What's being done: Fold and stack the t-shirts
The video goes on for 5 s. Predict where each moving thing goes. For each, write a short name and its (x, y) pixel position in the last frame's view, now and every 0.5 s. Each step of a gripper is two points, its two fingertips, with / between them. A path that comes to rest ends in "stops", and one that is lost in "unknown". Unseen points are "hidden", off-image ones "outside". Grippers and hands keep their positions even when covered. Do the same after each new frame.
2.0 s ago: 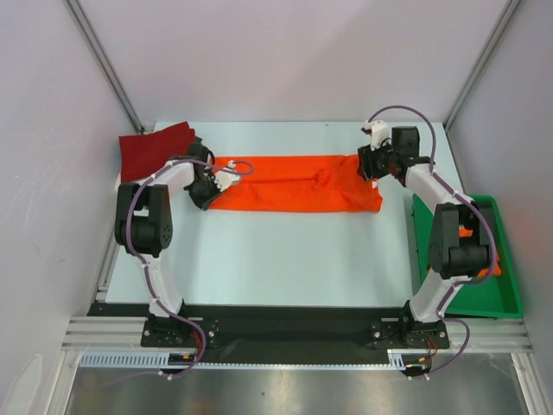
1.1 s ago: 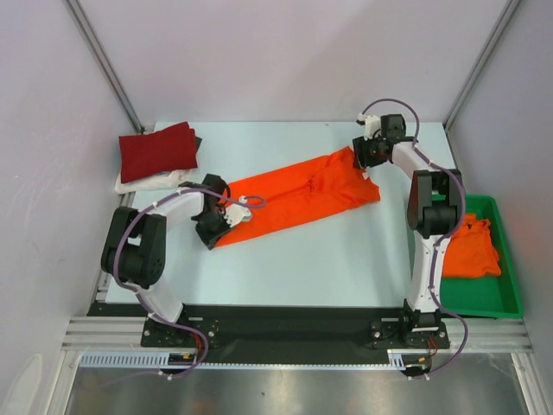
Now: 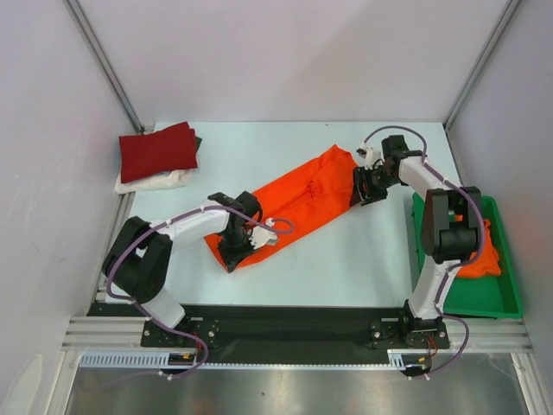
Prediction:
robot's left gripper: (231, 271)/(231, 271) (236, 273)/(236, 273) (269, 278)/(269, 278) (305, 277)/(305, 277) (323, 276)/(323, 276) (304, 242)/(308, 267) (243, 221)/(261, 228) (236, 262)/(253, 258) (242, 267)/(254, 262) (249, 272)/(257, 268) (254, 270)/(255, 270)
robot's right gripper: (351, 205)/(361, 204) (348, 198)/(358, 197) (331, 171)/(341, 168) (319, 156)/(330, 153) (309, 153)/(319, 150) (327, 151)/(339, 148) (335, 222)/(347, 224) (334, 259)/(343, 264) (329, 273)/(336, 277) (321, 266)/(328, 270) (317, 269)/(324, 272)

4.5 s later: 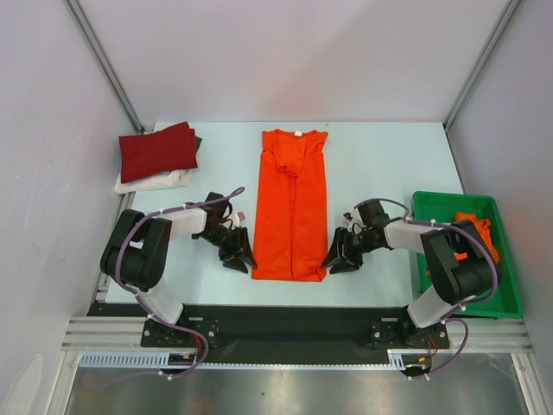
orange t-shirt: (291, 207) (291, 207) (291, 207) (291, 207) (292, 206) (294, 195) (293, 184) (294, 179) stops
robot's left gripper: (248, 271)/(257, 267) (253, 271)/(255, 270) (252, 272)/(252, 272) (252, 272)/(252, 272) (251, 270)/(251, 270) (252, 242)/(252, 242) (257, 215)/(257, 215) (260, 185)/(261, 185) (232, 197)/(246, 191) (242, 223)/(255, 214) (259, 227)/(269, 221)
robot's right gripper: (321, 266)/(329, 271) (317, 269)/(324, 272) (318, 274)/(324, 277) (319, 276)/(323, 279) (323, 277)/(323, 277) (330, 251)/(330, 251) (324, 221)/(324, 221) (321, 191)/(322, 191) (333, 197)/(344, 196) (328, 228)/(337, 232) (323, 221)/(331, 226)

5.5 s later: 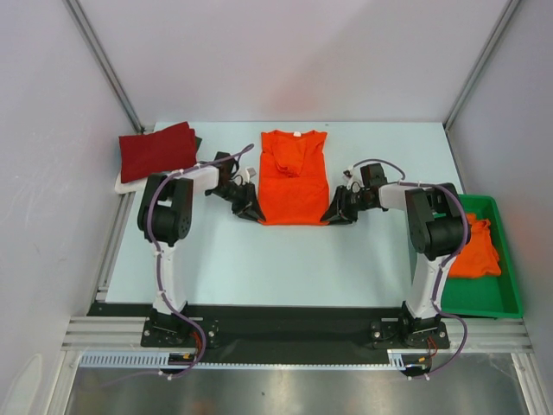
orange t-shirt: (294, 178) (294, 179) (295, 177) (296, 168) (296, 162) (297, 162) (299, 163) (287, 178) (242, 183) (221, 150) (210, 138)
robot's left gripper: (264, 221)/(265, 220) (264, 216)/(264, 216) (264, 211)/(264, 211) (264, 140)/(273, 139) (251, 157)/(265, 156) (254, 165)/(268, 162) (278, 167)/(279, 167) (263, 180)/(263, 180) (218, 186)/(218, 186) (212, 127)/(212, 127) (193, 119)/(193, 119)
robot's right gripper: (321, 221)/(325, 223) (327, 216)/(327, 216) (328, 212)/(328, 212) (321, 129)/(328, 130) (318, 152)/(325, 155) (309, 155)/(317, 157) (316, 155)/(323, 158) (341, 147)/(350, 148) (349, 159)/(359, 162) stops

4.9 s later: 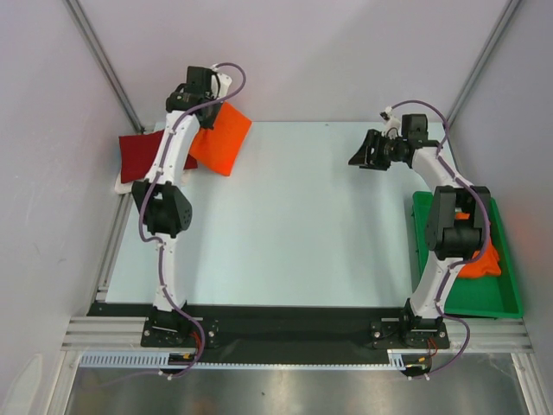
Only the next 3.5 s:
orange t-shirt: (218, 139) (190, 134) (171, 132) (164, 135) (163, 137) (162, 141) stops
robot's left gripper: (204, 123)/(204, 123) (166, 111)/(166, 111) (153, 108)/(153, 108) (142, 117)/(142, 117) (137, 126)/(137, 126) (123, 124)/(139, 134) (191, 101)/(216, 116) (226, 150)/(251, 153)
robot's right gripper: (350, 163)/(360, 166) (350, 167)/(360, 169) (350, 168)/(361, 171) (352, 167)/(362, 170) (352, 167)/(362, 170) (353, 167)/(363, 170) (353, 166)/(373, 169) (334, 178)/(359, 175)

